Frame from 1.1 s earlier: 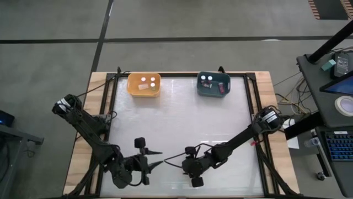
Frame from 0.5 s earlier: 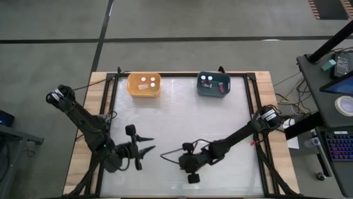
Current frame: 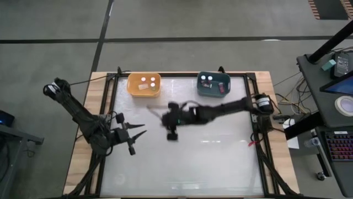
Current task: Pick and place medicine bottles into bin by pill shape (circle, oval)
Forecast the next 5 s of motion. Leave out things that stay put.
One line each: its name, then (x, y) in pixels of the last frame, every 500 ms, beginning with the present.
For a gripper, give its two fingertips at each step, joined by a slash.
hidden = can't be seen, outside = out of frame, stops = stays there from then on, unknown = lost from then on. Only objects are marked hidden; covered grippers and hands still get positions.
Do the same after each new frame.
amber pill bottle with white cap: hidden (158, 86) (155, 88) (152, 91) (149, 92) stops
robot's left gripper: (145, 126)/(146, 130) (142, 122)/(144, 127) (142, 122)/(143, 127) (142, 122)/(143, 126) (142, 122)/(143, 126) (144, 129)/(145, 133) (158, 139)/(158, 143) (166, 117)/(167, 122) (153, 111)/(154, 116) (142, 112)/(142, 116) (137, 111)/(137, 115)
robot's right gripper: (161, 126)/(161, 122) (155, 85)/(156, 83) (155, 86)/(157, 84) (154, 87)/(157, 83) (152, 101)/(155, 95) (172, 132)/(172, 127) (194, 135)/(194, 131) (206, 120)/(206, 117) (218, 116)/(218, 114) (218, 116)/(218, 114) (220, 114)/(220, 111)

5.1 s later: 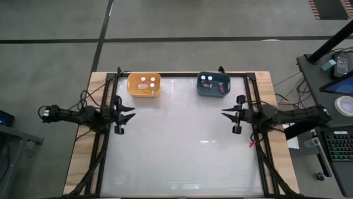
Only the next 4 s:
robot's right gripper: (221, 113)/(221, 111) (228, 104)/(228, 102) (227, 105)/(227, 103) (222, 117)/(223, 115) (223, 121)/(222, 119) stops

